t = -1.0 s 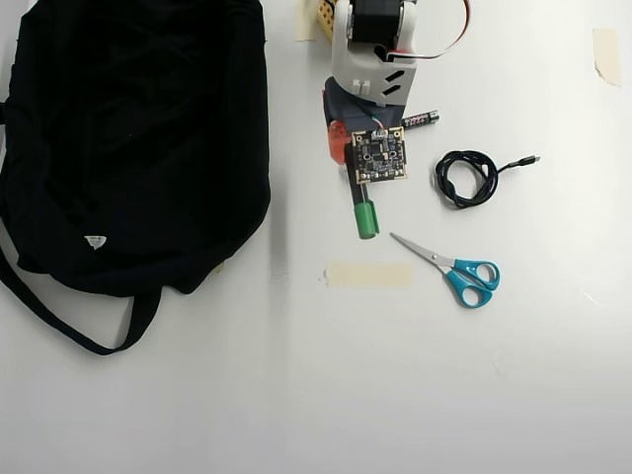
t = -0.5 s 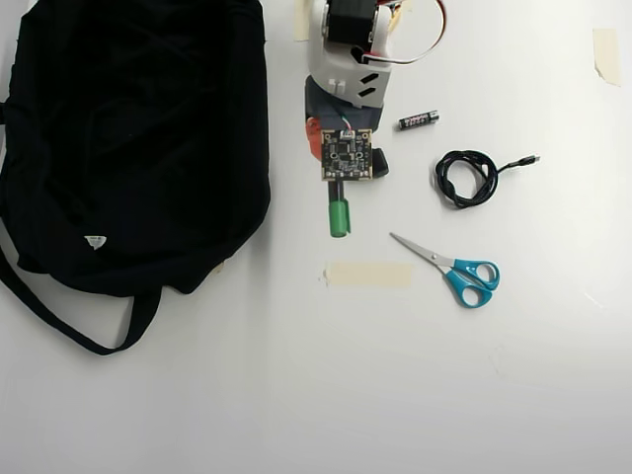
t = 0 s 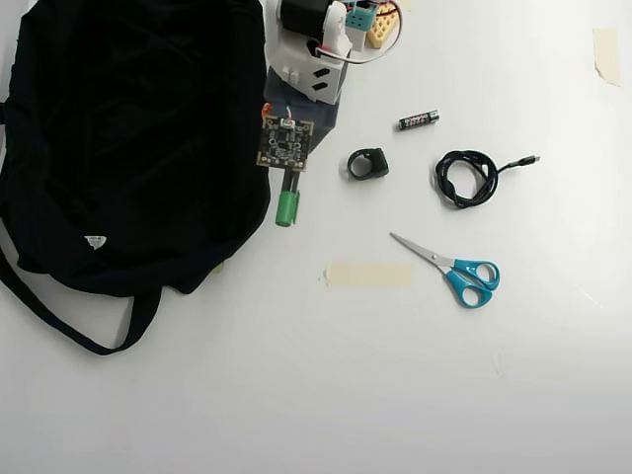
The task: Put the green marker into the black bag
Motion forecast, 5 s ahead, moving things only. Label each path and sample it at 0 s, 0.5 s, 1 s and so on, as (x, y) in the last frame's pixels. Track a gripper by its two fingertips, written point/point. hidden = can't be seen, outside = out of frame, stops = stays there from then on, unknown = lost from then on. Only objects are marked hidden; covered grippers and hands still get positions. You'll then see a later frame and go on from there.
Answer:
green-capped black marker: (292, 174) (240, 154) (214, 131) (188, 108) (172, 95) stops
gripper: (295, 174)/(289, 176) (245, 155)/(238, 156) (186, 115)/(178, 114) (143, 61)/(136, 57) (149, 74)/(123, 61) (178, 121)/(160, 118) (320, 132)/(320, 132) (347, 119)/(347, 119) (363, 109)/(362, 109) (359, 119)/(359, 119) (359, 120)/(359, 120)

